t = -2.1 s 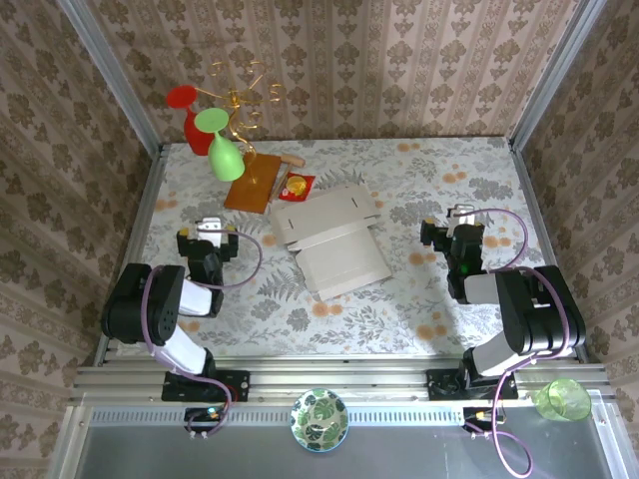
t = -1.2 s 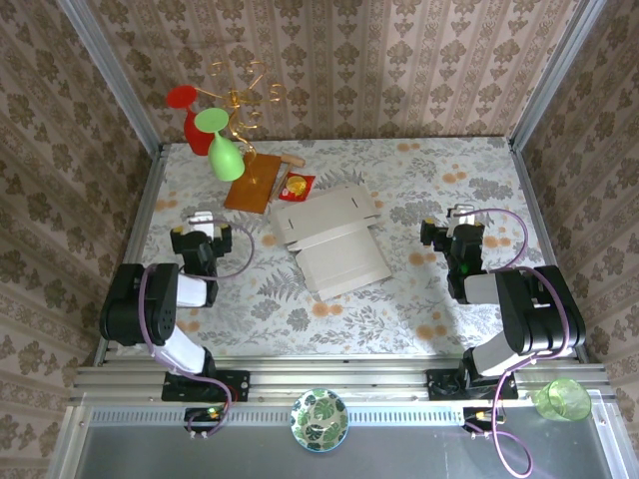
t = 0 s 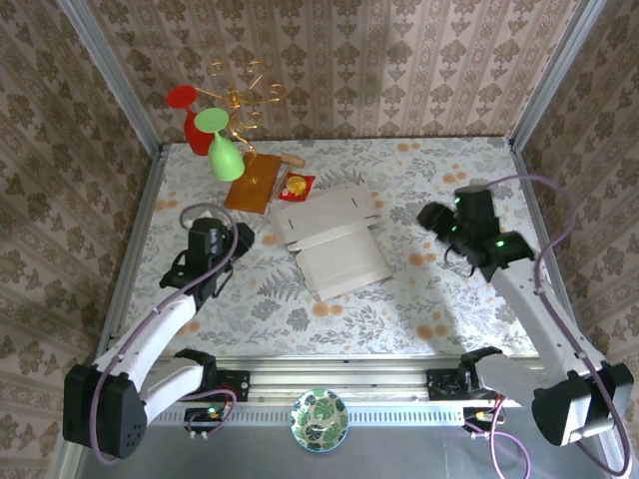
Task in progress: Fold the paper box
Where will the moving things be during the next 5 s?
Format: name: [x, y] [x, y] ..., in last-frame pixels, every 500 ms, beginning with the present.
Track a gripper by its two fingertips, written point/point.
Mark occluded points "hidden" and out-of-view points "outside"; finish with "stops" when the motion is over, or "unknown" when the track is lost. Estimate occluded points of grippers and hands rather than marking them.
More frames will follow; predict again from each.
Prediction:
white paper box: [330, 241] [328, 239] [326, 238] [354, 218] [382, 198] [433, 171] [365, 190] [336, 209] [327, 219] [333, 219] [353, 223]
red chip bag: [297, 187] [297, 187] [297, 187] [303, 184] [309, 181] stops
robot's left gripper: [236, 238]/[247, 229] [279, 262]/[284, 256] [290, 254]/[294, 249] [281, 244]/[287, 237] [288, 219]/[296, 210] [300, 200]/[311, 193] [285, 202]/[299, 193] [271, 216]/[287, 205] [273, 221]/[290, 212] [295, 208]/[296, 208] [318, 188]/[318, 189]
robot's right gripper: [425, 215]/[445, 230] [366, 274]/[377, 291] [361, 271]/[365, 281] [377, 257]/[377, 257] [404, 222]/[404, 222] [424, 193]/[424, 193] [376, 238]/[376, 237] [363, 263]/[363, 262] [362, 266]/[362, 265] [359, 274]/[368, 252] [401, 197]/[428, 196]

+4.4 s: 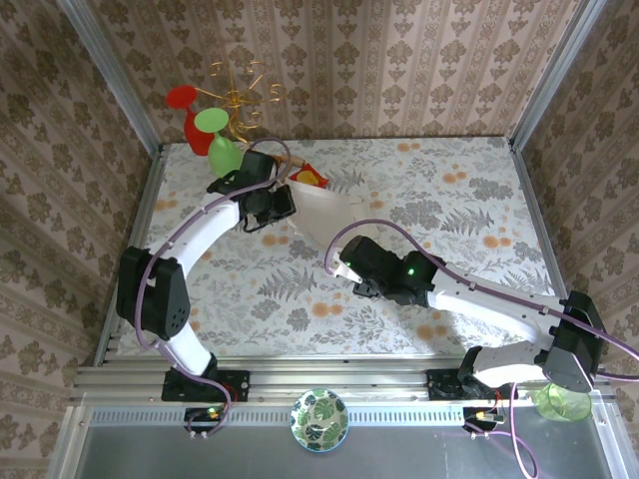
white paper box: [329, 219] [349, 222] [369, 226] [377, 230] stops
robot's left gripper: [291, 211]/[292, 210] [313, 189]/[314, 189] [331, 199]/[331, 199] [338, 204]/[338, 205] [337, 204]/[338, 204] [337, 205]/[337, 205] [334, 202]/[338, 206] [297, 159]/[308, 156] [335, 163]/[342, 157] [346, 177]/[354, 169] [352, 188]/[360, 179]
robot's right gripper: [361, 269]/[363, 262] [385, 219]/[415, 206] [398, 162]/[406, 185] [391, 163]/[390, 184] [390, 168]/[389, 182] [388, 177]/[388, 186] [391, 186]/[391, 187] [401, 175]/[401, 176] [395, 176]/[395, 176] stops

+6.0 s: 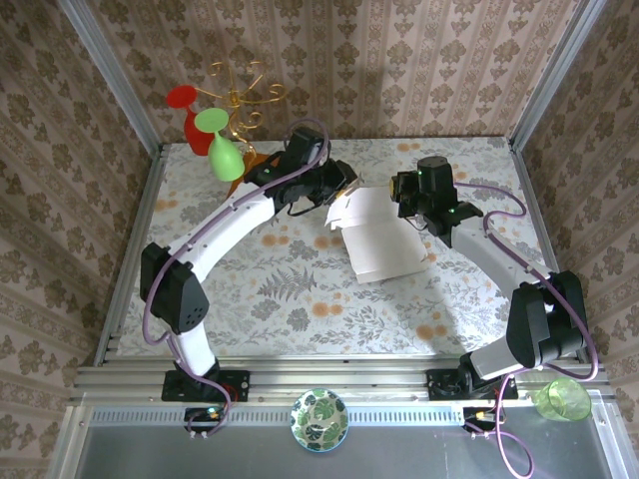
white paper box: [378, 231] [379, 231] [379, 232] [385, 230] [387, 224] [385, 218] [387, 215] [391, 217] [391, 215] [390, 212] [389, 208]
robot's left gripper: [344, 188]/[353, 179] [355, 190]/[364, 181] [357, 187]/[358, 187] [304, 176]/[309, 171] [318, 223]/[319, 221] [337, 204]/[339, 202] [343, 202]/[345, 199] [347, 207]/[352, 202] [344, 212]/[351, 207] [330, 205]/[336, 199] [341, 199]/[347, 193]
robot's right gripper: [393, 182]/[393, 183] [391, 183]/[391, 183] [391, 183]/[391, 184] [407, 183]/[407, 184] [411, 173]/[411, 174] [415, 172]/[415, 173] [417, 166]/[417, 167] stops

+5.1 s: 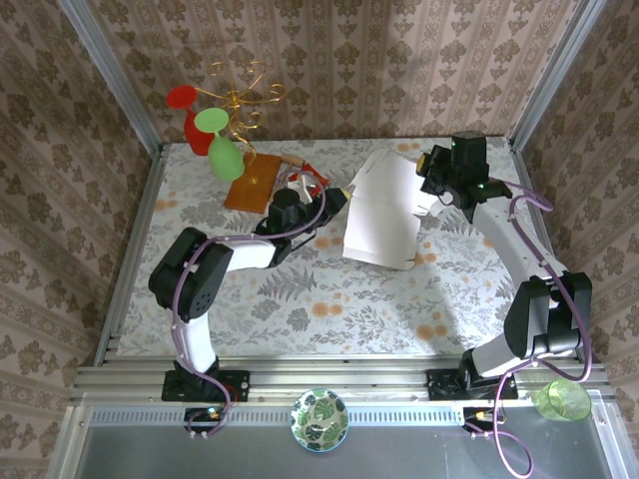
white paper box: [388, 208] [394, 207] [400, 206] [403, 209] [401, 219] [399, 229] [402, 230] [405, 231] [407, 231] [404, 229] [401, 230]
robot's left gripper: [343, 200]/[349, 194] [350, 205]/[358, 200] [343, 205]/[350, 201] [320, 210]/[327, 208] [327, 201]/[334, 200] [325, 227]/[332, 227] [339, 239]/[346, 242] [353, 238]/[360, 243] [356, 233]/[365, 239] stops
robot's right gripper: [420, 162]/[420, 162] [420, 161]/[420, 162] [422, 161]/[422, 162] [421, 157]/[421, 158] [404, 168]/[404, 169] [385, 189]/[385, 190] [381, 194]/[381, 195] stops

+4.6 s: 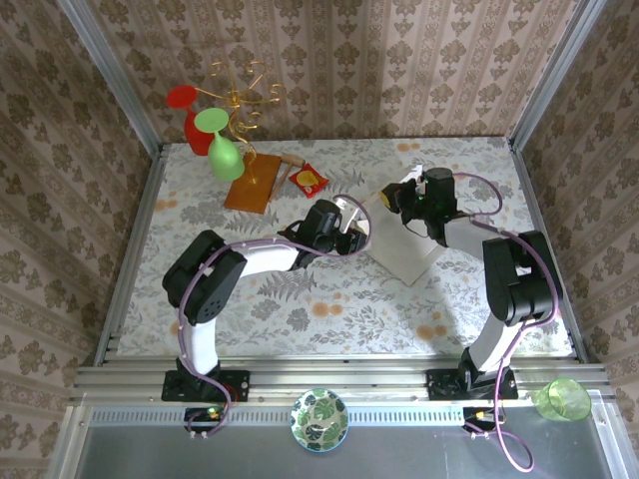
white paper box: [403, 229] [401, 230] [396, 231] [392, 232] [390, 231] [387, 225] [381, 224] [368, 232] [363, 242] stops
robot's left gripper: [354, 230]/[364, 236] [353, 230]/[363, 236] [352, 226]/[362, 231] [350, 221]/[356, 224] [348, 217]/[350, 218] [345, 213]/[346, 214] [339, 210]/[340, 211] [326, 212]/[327, 213] [323, 222]/[324, 222] [328, 219]/[329, 220] [328, 218]/[329, 219]
robot's right gripper: [380, 192]/[380, 192] [383, 195]/[383, 195] [384, 197]/[384, 197] [385, 197]/[385, 198] [384, 197]/[383, 201] [389, 195]/[390, 212] [402, 208]/[403, 222] [421, 173]/[424, 187] [404, 194]/[411, 207] [404, 197]/[412, 209] [406, 183]/[414, 194]

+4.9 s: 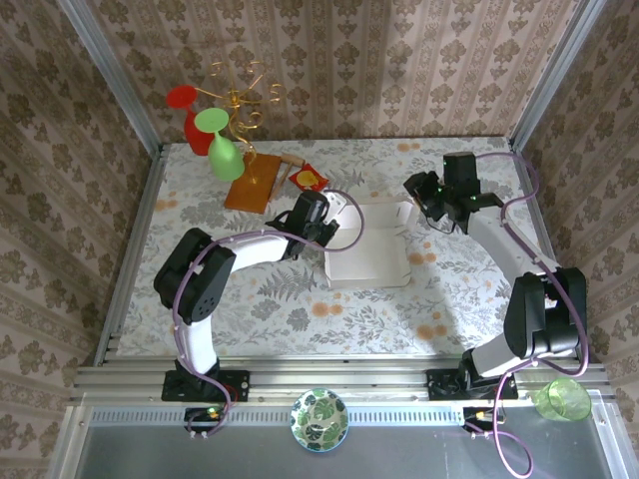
white paper box: [367, 241] [367, 241] [368, 239] [369, 237] [370, 234] [371, 232] [372, 232] [373, 232] [367, 232] [360, 232] [354, 232]
robot's left gripper: [328, 218]/[329, 219] [328, 218]/[329, 218] [329, 215]/[330, 216] [328, 214]/[330, 214] [330, 213]/[331, 214] [332, 211]/[333, 212] [332, 212]/[333, 212] [331, 212]/[333, 213] [315, 207]/[316, 208] stops
robot's right gripper: [407, 186]/[414, 197] [401, 188]/[408, 198] [398, 194]/[402, 198] [409, 198]/[416, 210] [404, 222]/[410, 231] [399, 213]/[406, 223] [397, 210]/[403, 219] [388, 210]/[395, 220] [426, 169]/[432, 176] [413, 199]/[418, 202] [397, 202]/[401, 202]

